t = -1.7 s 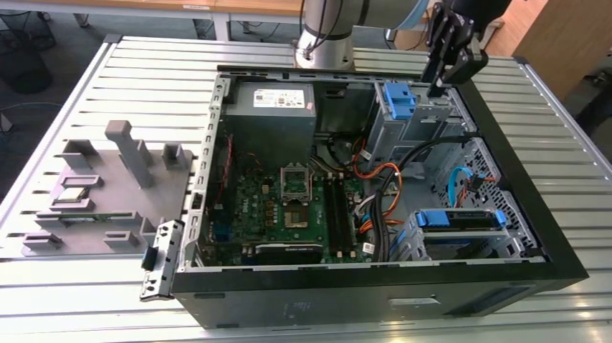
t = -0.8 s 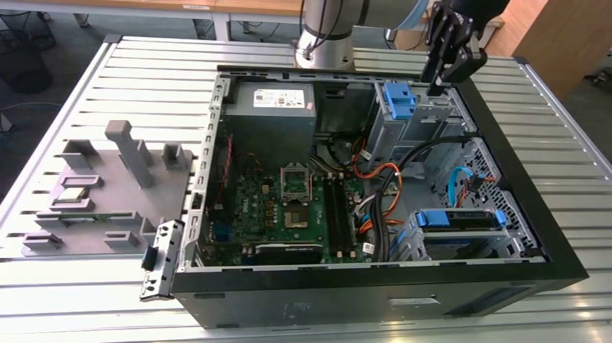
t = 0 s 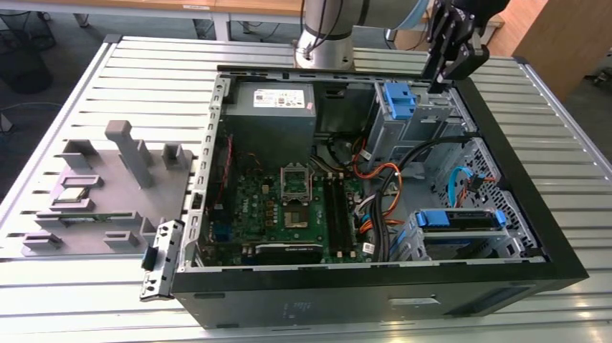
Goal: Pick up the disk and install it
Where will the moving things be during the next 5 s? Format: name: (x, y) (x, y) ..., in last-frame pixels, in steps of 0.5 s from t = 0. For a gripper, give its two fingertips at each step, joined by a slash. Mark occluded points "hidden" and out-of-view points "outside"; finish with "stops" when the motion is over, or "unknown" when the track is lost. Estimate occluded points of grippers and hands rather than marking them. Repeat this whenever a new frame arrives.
gripper: (428, 77)/(434, 91) (429, 77)/(434, 91) (429, 76)/(435, 90) (429, 77)/(435, 91) (431, 79)/(437, 94) (434, 85)/(440, 100) (437, 92)/(444, 108) (441, 100)/(448, 116) (445, 108)/(452, 126) (450, 117)/(457, 135) (454, 126)/(462, 145)

